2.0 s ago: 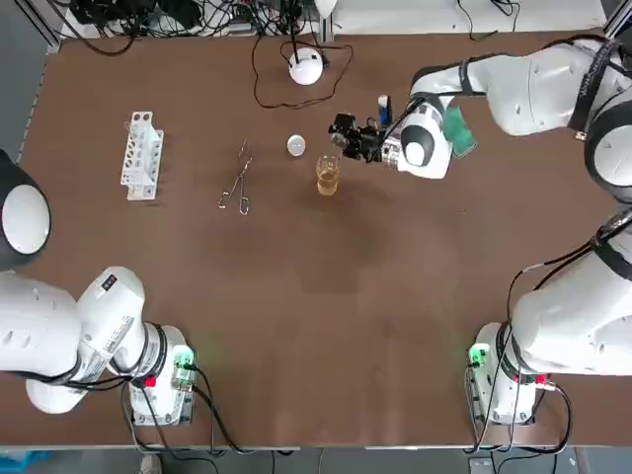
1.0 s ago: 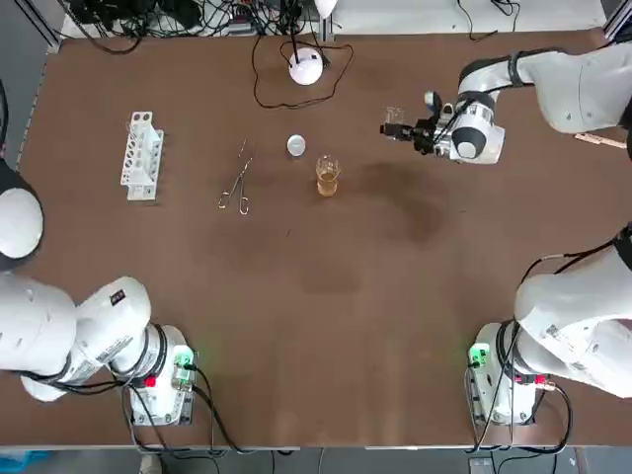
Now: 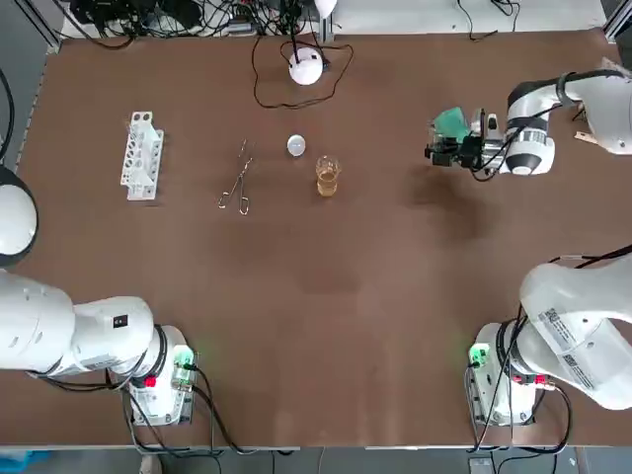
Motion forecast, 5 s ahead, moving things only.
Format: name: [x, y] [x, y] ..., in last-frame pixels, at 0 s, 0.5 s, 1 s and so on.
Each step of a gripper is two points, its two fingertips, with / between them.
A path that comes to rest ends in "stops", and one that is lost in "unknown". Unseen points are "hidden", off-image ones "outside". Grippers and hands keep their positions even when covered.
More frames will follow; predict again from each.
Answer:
small clear glass beaker: [436, 139] [451, 157] [463, 172] [467, 173] [470, 180] [470, 187] [468, 193] stops
right gripper: [429, 145]/[426, 155] [442, 161]/[440, 173] [454, 172]/[452, 186] [458, 170]/[457, 185] [460, 177]/[459, 192] [460, 183]/[459, 199] [458, 189]/[457, 204] [456, 190]/[456, 205] [451, 189]/[453, 210] [452, 186]/[454, 215] [452, 185]/[455, 217]

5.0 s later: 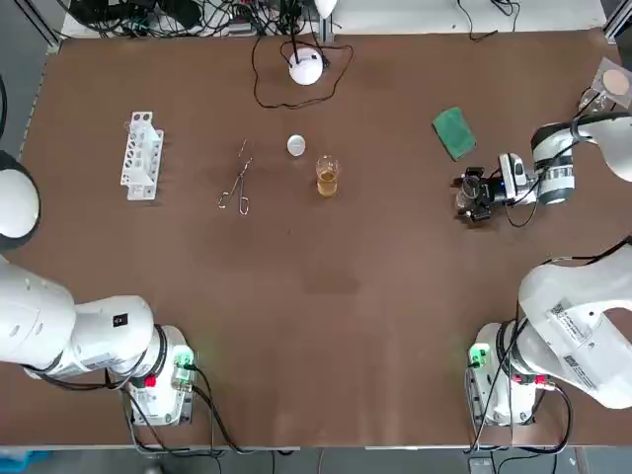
right gripper: [452, 185]/[455, 217] [452, 186]/[456, 218] [452, 188]/[458, 220] [454, 189]/[460, 222] [457, 188]/[463, 221] [459, 185]/[466, 219] [463, 180]/[472, 213] [467, 169]/[477, 201] [469, 149]/[480, 177] [468, 117]/[479, 138] [469, 87]/[480, 104]

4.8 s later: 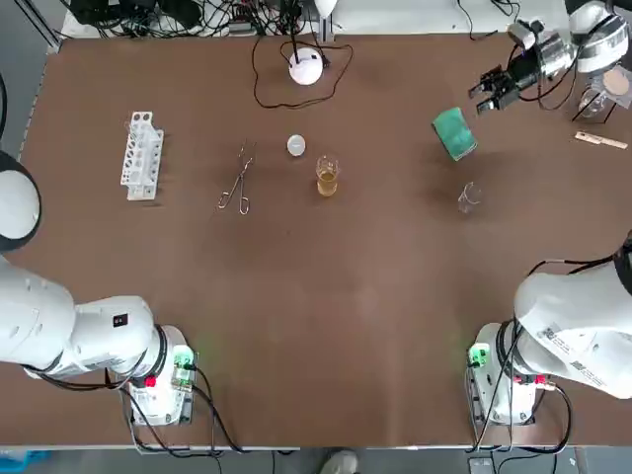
right gripper: [469, 93]/[478, 111] [469, 79]/[483, 93] [469, 65]/[488, 75] [470, 50]/[494, 57] [473, 29]/[502, 35] [475, 16]/[506, 23] outside outside outside outside outside

